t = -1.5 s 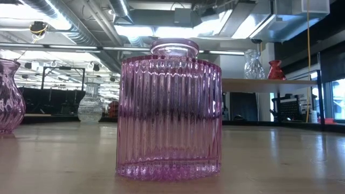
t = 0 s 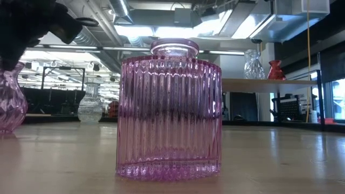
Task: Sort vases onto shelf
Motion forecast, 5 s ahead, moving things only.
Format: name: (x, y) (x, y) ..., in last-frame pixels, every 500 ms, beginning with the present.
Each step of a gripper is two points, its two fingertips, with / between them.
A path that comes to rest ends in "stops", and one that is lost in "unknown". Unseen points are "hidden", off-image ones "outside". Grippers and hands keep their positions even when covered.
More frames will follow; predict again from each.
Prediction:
pink swirled glass vase: (6, 98) (7, 98) (12, 95) (75, 60) hidden hidden hidden (226, 122) stops
robot's left gripper: (8, 70)/(8, 69) (10, 69)/(10, 69) (9, 69)/(10, 66) (59, 40)/(61, 35) outside outside outside (165, 6)/outside (154, 35)/(156, 28) (174, 33)/(176, 25) (174, 36)/(176, 29)
robot's right gripper: outside outside outside outside outside outside outside (261, 6)/(250, 33) (274, 44)/(269, 74) (261, 76)/(270, 100) (249, 98)/(259, 119)

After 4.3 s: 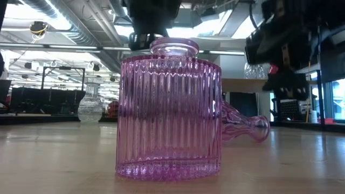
pink swirled glass vase: (227, 123) (227, 123) (227, 124) (218, 122) (211, 115) (233, 77) (239, 46) (229, 38) (217, 33) (204, 29) (188, 23)
robot's left gripper: (167, 34)/(169, 27) (175, 34)/(177, 27) (174, 37)/(176, 30) (176, 41)/(178, 35) (176, 42)/(178, 36) (175, 42)/(178, 37) (176, 45)/(178, 39) (179, 46)/(181, 42) (199, 11)/(199, 5) (198, 17)/(202, 5) (196, 21)/(201, 6)
robot's right gripper: (258, 58)/(265, 88) (257, 94)/(266, 113) (249, 103)/(261, 124) (244, 117)/(251, 128) (232, 104)/(232, 105) (252, 56)/(252, 56) (259, 24)/(259, 24) (240, 32)/(240, 32) (235, 19)/(235, 19) (218, 14)/(218, 14) (205, 8)/(205, 8)

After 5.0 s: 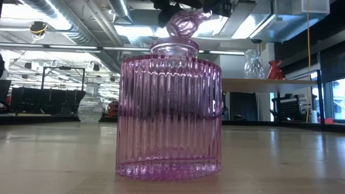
pink swirled glass vase: (188, 23) (174, 20) (176, 22) (172, 28) (179, 21) (196, 1) hidden hidden hidden hidden (214, 47)
robot's left gripper: (196, 21)/(201, 6) (192, 27)/(197, 12) (194, 22)/(196, 15) (192, 26)/(195, 18) (194, 24)/(198, 17) outside outside outside outside (210, 16)/(213, 9) (217, 41)/(221, 37)
robot's right gripper: (205, 8)/(205, 8) (195, 3)/(195, 3) (195, 3)/(195, 3) (196, 4)/(196, 5) outside outside outside outside outside outside outside

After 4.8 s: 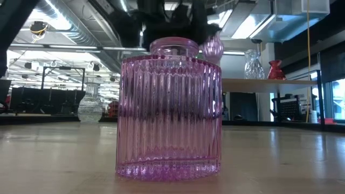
pink swirled glass vase: (213, 45) (215, 51) (216, 58) (217, 61) stops
robot's left gripper: (216, 34)/(220, 29) (221, 44)/(225, 42) (221, 54)/(225, 51) (221, 55)/(226, 51) (221, 57)/(227, 53) (219, 58)/(226, 53) (218, 51)/(225, 46) (218, 44)/(225, 38) (212, 21)/(219, 14) outside outside
robot's right gripper: outside outside outside outside outside outside outside outside outside/(252, 4) (228, 24)/(236, 38) (210, 52)/(211, 54)

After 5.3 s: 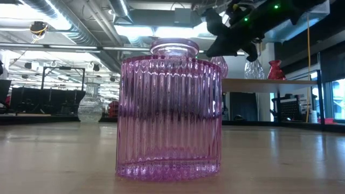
pink swirled glass vase: (217, 62) (217, 62) (217, 62) (217, 62) (217, 63) (217, 64) (217, 65) (218, 66) (218, 67) stops
robot's right gripper: (207, 55)/(208, 55) (217, 64)/(217, 64) (218, 68)/(218, 68) (219, 69)/(219, 69) (219, 70)/(219, 70) (214, 67)/(214, 67) (216, 69)/(216, 69) stops

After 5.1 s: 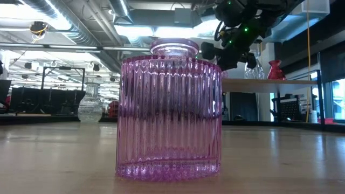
robot's right gripper: (216, 71)/(216, 71) (217, 72)/(217, 72) (219, 72)/(219, 72) (214, 68)/(214, 68) (227, 7)/(227, 7) outside outside outside outside outside outside

